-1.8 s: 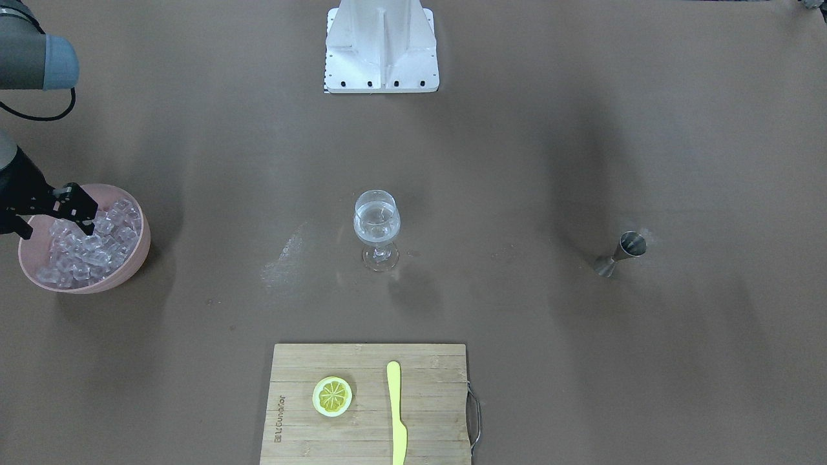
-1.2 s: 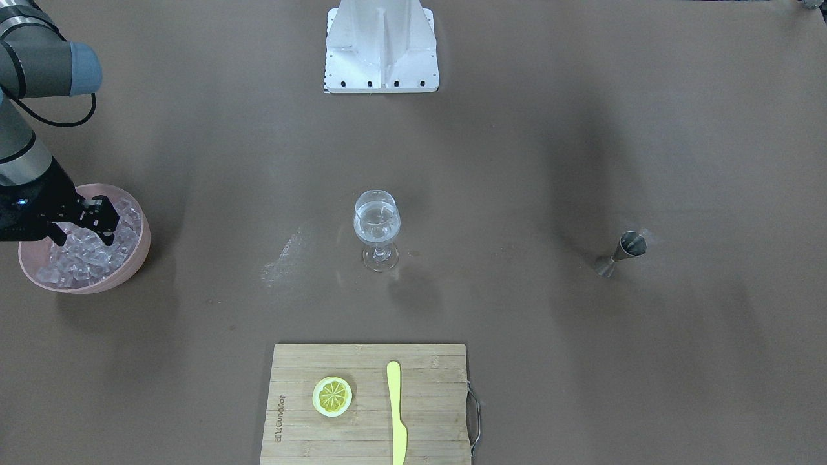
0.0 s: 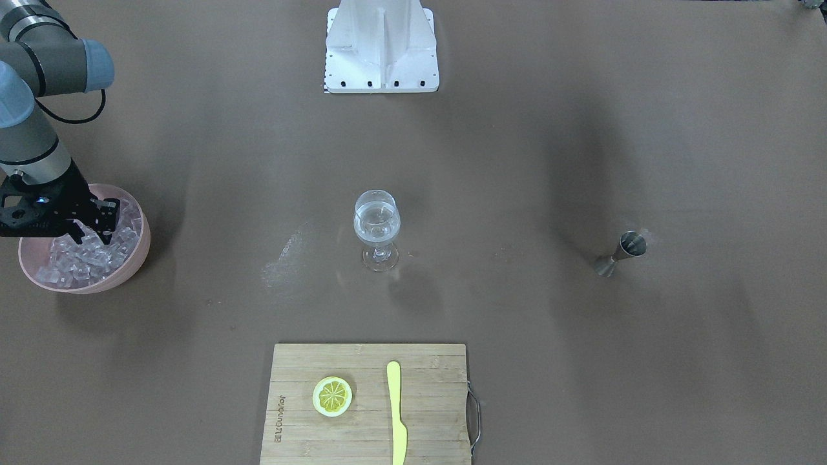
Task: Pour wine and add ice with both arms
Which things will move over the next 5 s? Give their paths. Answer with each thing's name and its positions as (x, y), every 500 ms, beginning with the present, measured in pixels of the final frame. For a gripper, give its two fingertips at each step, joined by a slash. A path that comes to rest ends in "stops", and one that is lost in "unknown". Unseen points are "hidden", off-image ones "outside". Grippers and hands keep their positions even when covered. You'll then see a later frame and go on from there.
clear ice cube: (93, 243) (99, 231) (171, 217) (249, 204) (328, 190) (354, 189) (369, 193) (372, 205) (375, 217) stops
robot's right gripper: (110, 242)/(83, 242) (112, 235)/(96, 235) (159, 207)/(141, 210) (265, 183)/(249, 187) (344, 185)/(328, 188) (374, 191)/(358, 193) (382, 191)/(366, 192) (390, 194)/(363, 195) (402, 187)/(345, 190) (323, 189)/(262, 196) (151, 218)/(81, 229)

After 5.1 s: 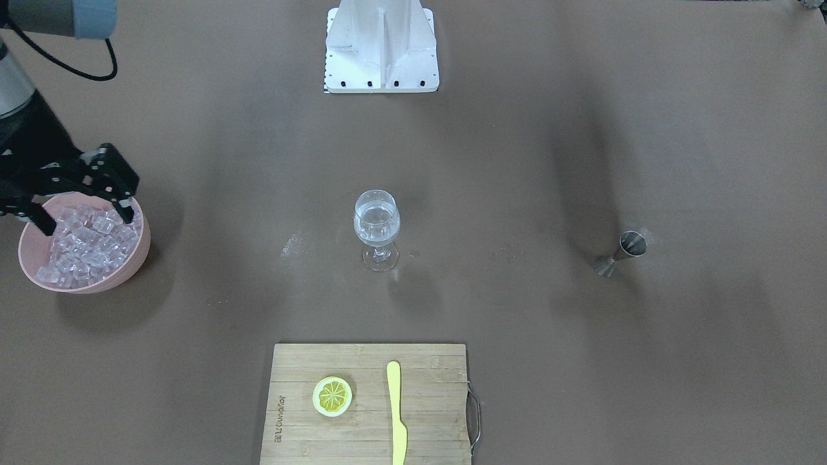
robot's right gripper: (129, 221)/(57, 233) outside outside outside outside outside outside stops

